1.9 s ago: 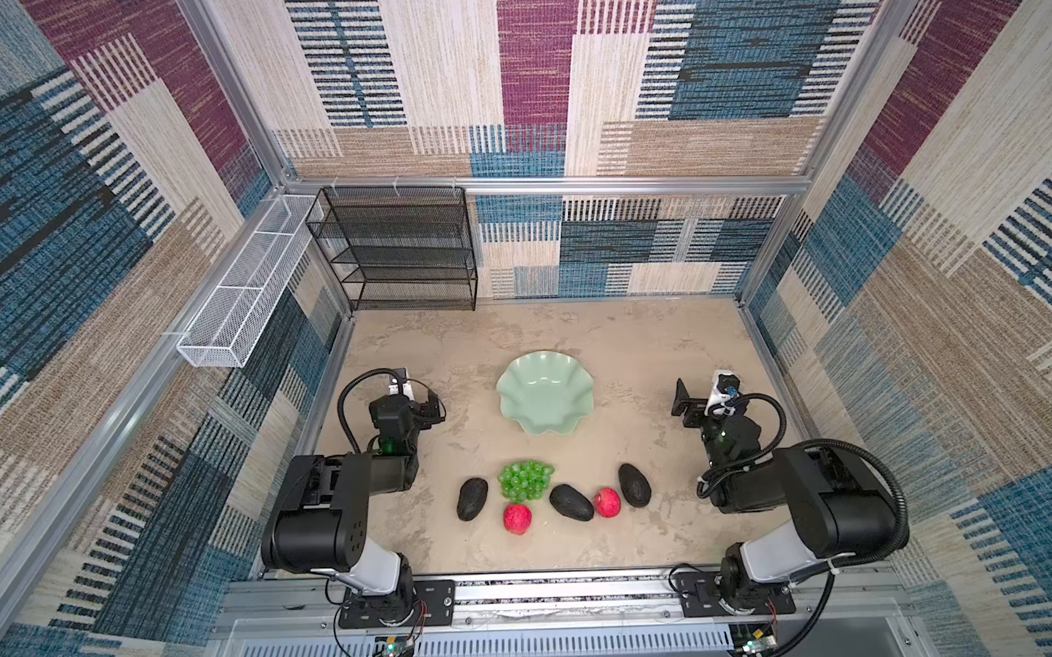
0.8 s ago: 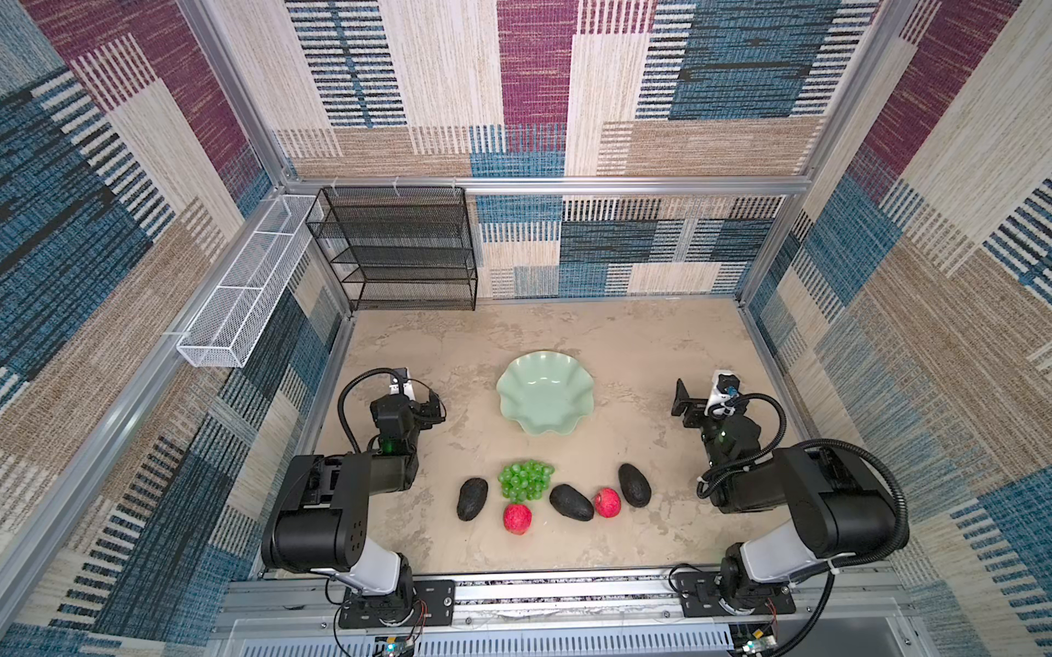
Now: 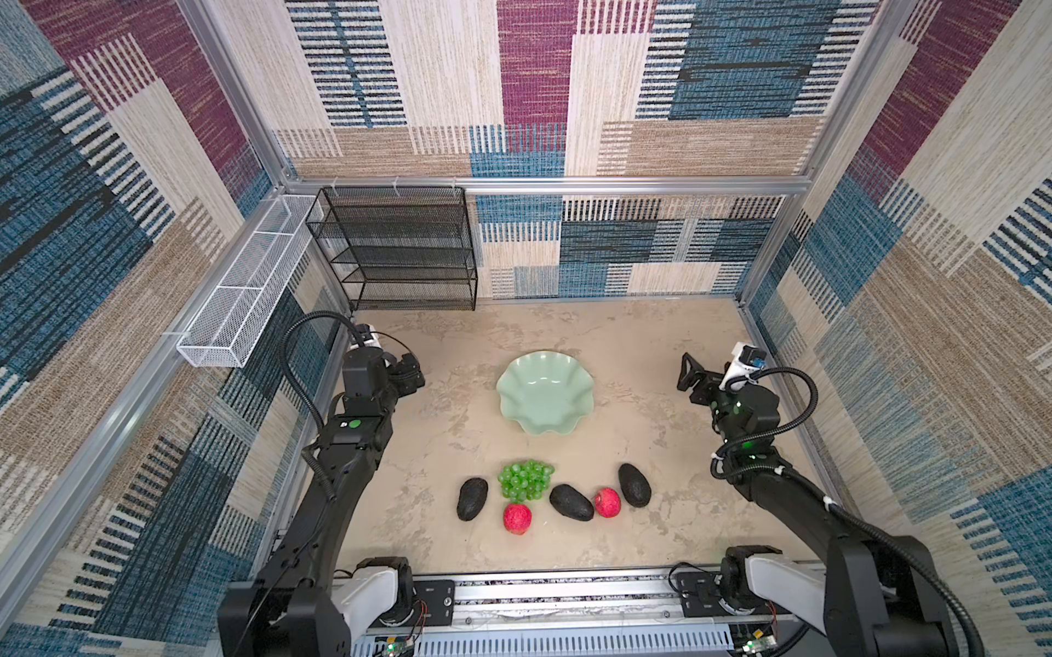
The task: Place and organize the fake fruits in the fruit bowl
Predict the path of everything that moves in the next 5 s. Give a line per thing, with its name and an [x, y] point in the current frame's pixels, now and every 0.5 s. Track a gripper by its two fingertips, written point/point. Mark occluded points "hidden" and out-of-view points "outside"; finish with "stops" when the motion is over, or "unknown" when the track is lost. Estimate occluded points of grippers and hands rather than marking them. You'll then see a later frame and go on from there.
dark avocado: [472, 498] [472, 498] [469, 504] [466, 516] [465, 519] [464, 523] [476, 471] [514, 395] [539, 386] stops
robot's left gripper: [374, 370]/[412, 357] [426, 467]/[461, 456] [443, 494]/[478, 485] [451, 496]/[482, 487] [433, 498]/[470, 483] [439, 538]/[474, 518] [463, 496]/[484, 486] [504, 390]/[525, 387] [534, 383]/[553, 383] [532, 390]/[555, 391] [522, 365]/[551, 364]
robot's right gripper: [686, 355]/[726, 364] [681, 382]/[720, 392] [674, 387]/[711, 396] [675, 388]/[712, 396] [673, 387]/[710, 395] [670, 388]/[707, 395] [671, 389]/[707, 396] [671, 393]/[708, 401] [674, 398]/[711, 405] [672, 399]/[709, 407] [645, 413]/[679, 416]

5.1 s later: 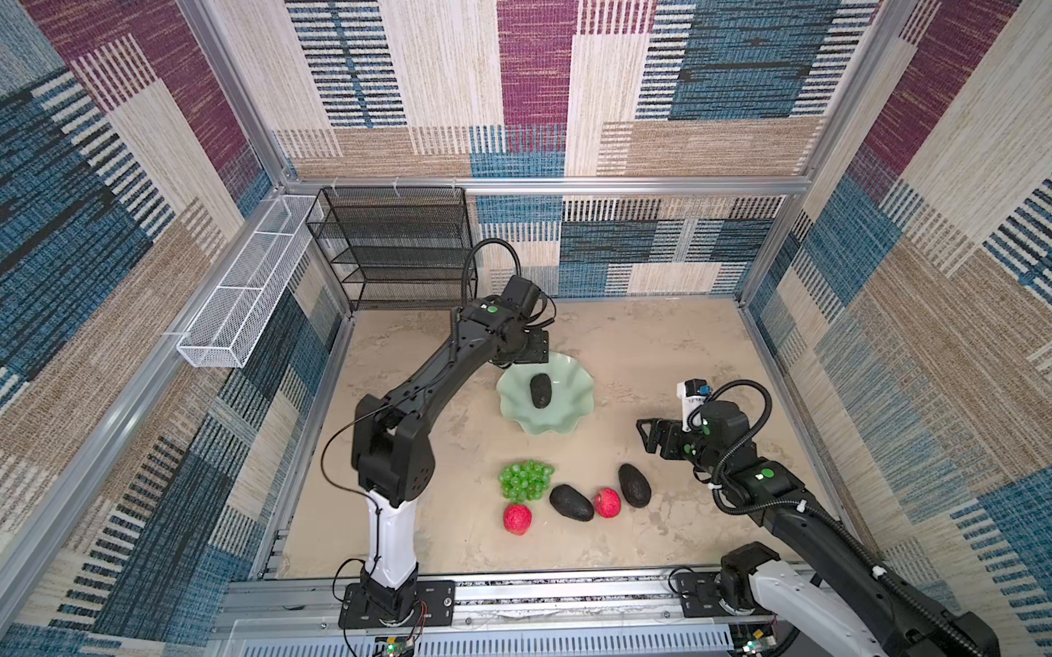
red apple: [607, 503] hidden hidden hidden [590, 420] hidden [562, 393] stops
red apple: [516, 519] [516, 519] [516, 519] [516, 519] [516, 519] [516, 519] [516, 519] [516, 519] hidden [505, 481] hidden
robot's left gripper: [514, 356]/[545, 354] [434, 382]/[466, 371] [417, 386]/[448, 372] [418, 388]/[449, 375] [420, 399]/[451, 387] [446, 455]/[474, 444] [475, 499]/[505, 494] [497, 516]/[529, 517] [504, 517]/[527, 519] [495, 438]/[519, 437] [507, 392]/[528, 391]
robot's right gripper: [637, 423]/[671, 426] [594, 469]/[626, 467] [591, 502]/[622, 503] [586, 481]/[609, 484] [569, 394]/[590, 395] [553, 383]/[573, 382] [550, 369]/[577, 368] [591, 390]/[625, 390] [608, 408]/[642, 412] [612, 416]/[646, 420] [627, 429]/[662, 436]

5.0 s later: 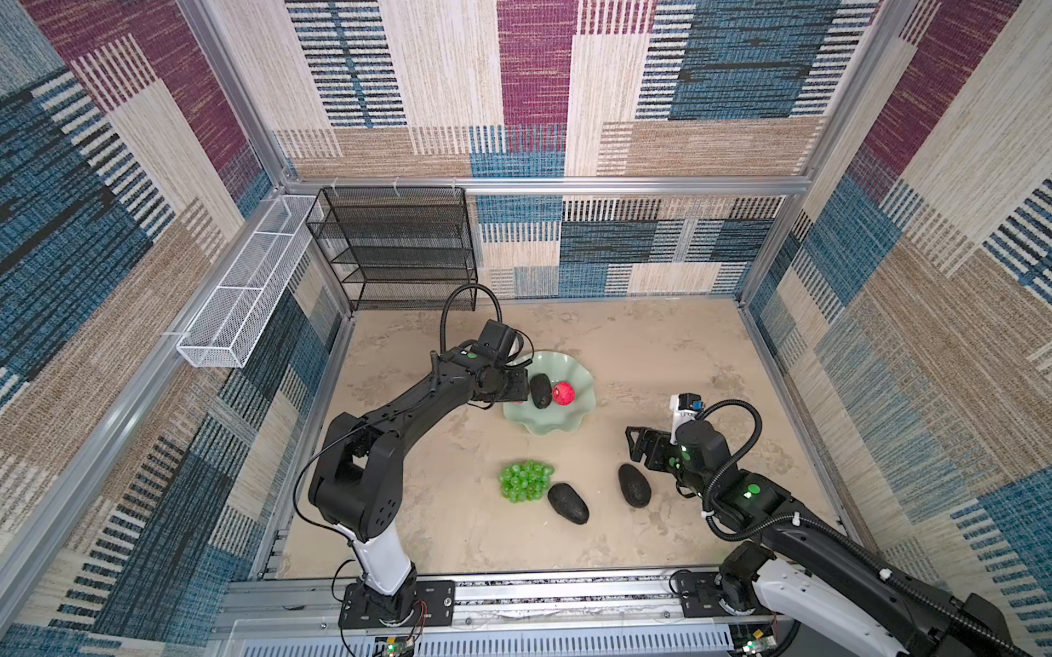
dark avocado: [567, 503] [567, 503] [567, 503] [567, 503] [567, 503] [567, 503] [567, 503] [567, 503] [567, 503] [570, 500] [596, 437]
dark avocado: [634, 485] [634, 485] [634, 485] [631, 479] [621, 453] [571, 405] [554, 404] stops
red apple: hidden [525, 397] [530, 413] [537, 417] [537, 417] [537, 417] [532, 415] [524, 411] stops
robot's left gripper: [508, 392]/[529, 391] [513, 397]/[535, 396] [513, 390]/[540, 387] [475, 348]/[509, 346] [403, 385]/[442, 380] [396, 395]/[435, 388] stops
robot's right gripper: [627, 430]/[662, 437] [628, 443]/[663, 450] [626, 455]/[659, 461] [619, 483]/[651, 489] [609, 448]/[632, 451] [549, 392]/[571, 389] [542, 399]/[566, 395] [551, 407]/[580, 400] [555, 493]/[583, 477] [556, 501]/[576, 492] [583, 432]/[605, 431]

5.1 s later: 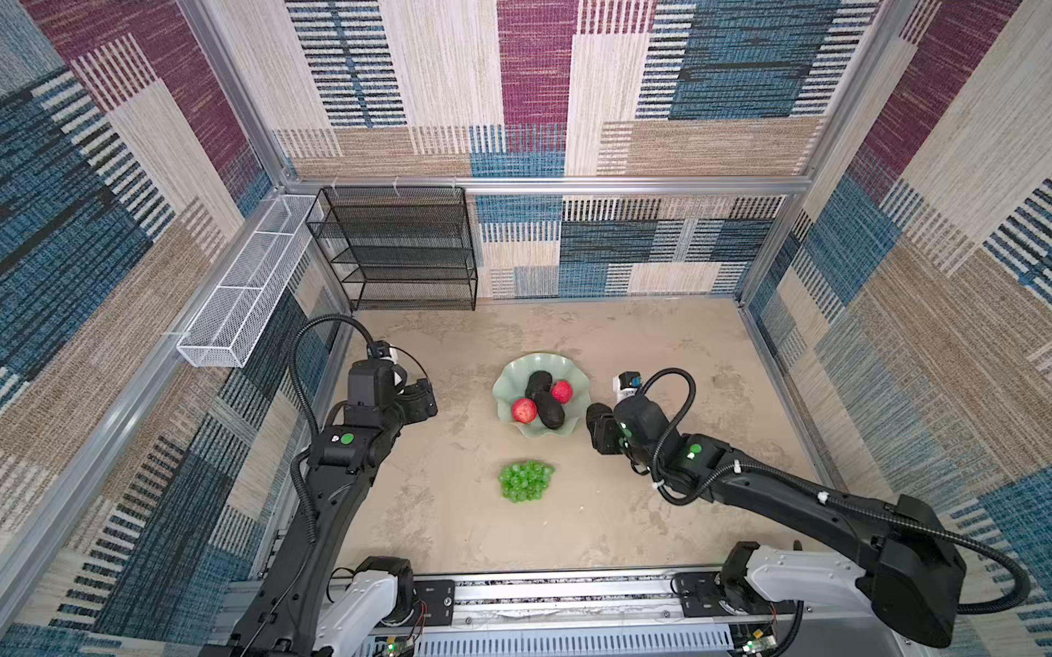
dark avocado: [600, 427] [580, 393] [570, 396] stops
green grape bunch: [524, 481] [524, 481] [524, 481] [524, 481] [524, 481] [524, 482] [523, 468] [522, 431] [526, 416] stops
robot's left gripper: [392, 396]/[430, 386] [392, 396]/[430, 387] [392, 395]/[430, 386] [442, 412]/[475, 408] [501, 461]/[535, 467] [513, 470]/[544, 475] [512, 470]/[532, 474] [515, 410]/[537, 415] [524, 381]/[544, 384] [508, 377]/[537, 381] [498, 407]/[527, 410]
robot's right gripper: [587, 421]/[609, 421] [569, 386]/[589, 388] [558, 385]/[583, 390] [587, 367]/[624, 374] [627, 398]/[664, 406] [635, 400]/[671, 410] [635, 402]/[671, 412] [641, 405]/[675, 415] [652, 412]/[686, 424] [648, 414]/[684, 426] [643, 413]/[680, 423]

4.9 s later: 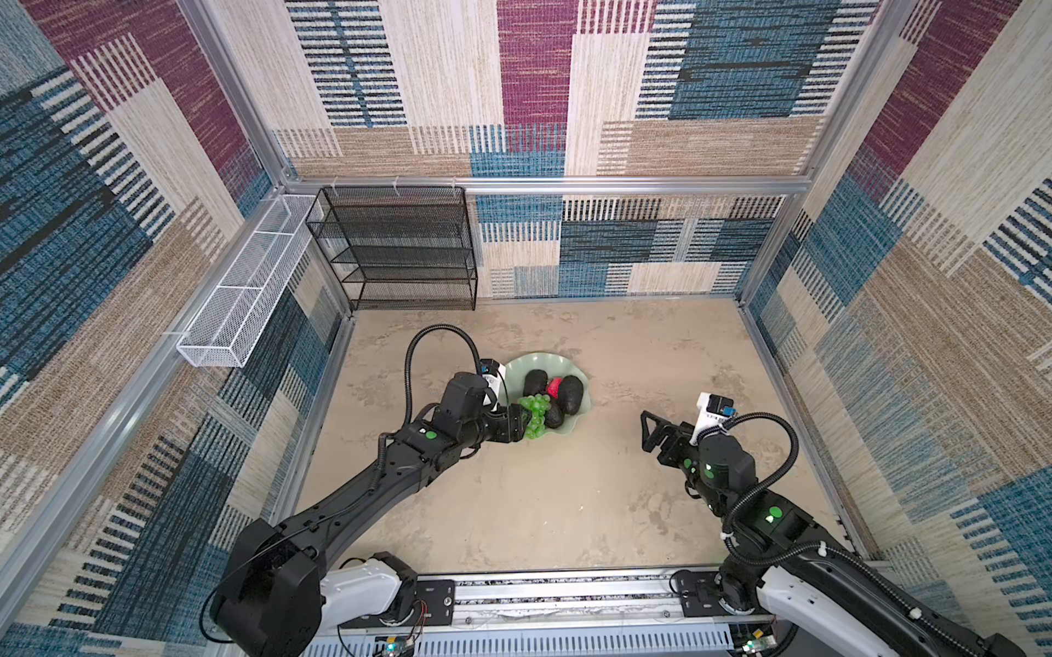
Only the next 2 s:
robot's left gripper: [504, 412]/[531, 414] [429, 393]/[468, 395] [393, 404]/[432, 401] [383, 395]/[424, 389] [386, 398]/[427, 392]
robot's right gripper: [643, 414]/[680, 424] [671, 389]/[714, 399] [681, 385]/[724, 390] stops

